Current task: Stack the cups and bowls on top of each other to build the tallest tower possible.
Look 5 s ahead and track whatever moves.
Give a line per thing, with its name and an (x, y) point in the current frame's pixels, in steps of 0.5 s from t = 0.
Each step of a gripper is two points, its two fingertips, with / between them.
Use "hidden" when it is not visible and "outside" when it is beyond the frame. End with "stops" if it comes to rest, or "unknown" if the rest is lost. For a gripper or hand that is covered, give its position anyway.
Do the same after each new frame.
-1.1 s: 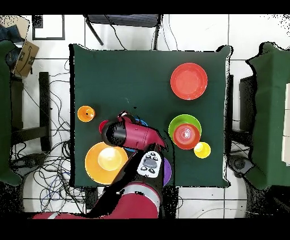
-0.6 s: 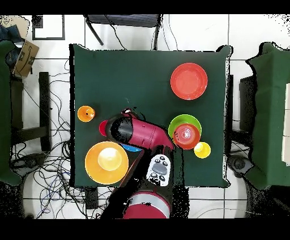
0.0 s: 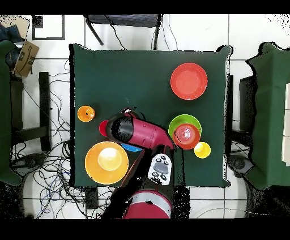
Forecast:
blue bowl: (133, 135) (133, 135) (133, 135) (133, 135) (134, 135) (145, 131) (144, 133) (142, 138) (146, 134) (166, 121) (180, 114)
gripper: (135, 112)/(141, 118) (135, 108)/(142, 114) (132, 109)/(139, 115) (129, 113)/(136, 119) (130, 116)/(136, 121) (134, 119)/(135, 119) (136, 121)/(136, 121) (133, 125)/(133, 125) (137, 116)/(137, 116) (156, 100)/(156, 100) (175, 97)/(175, 97)

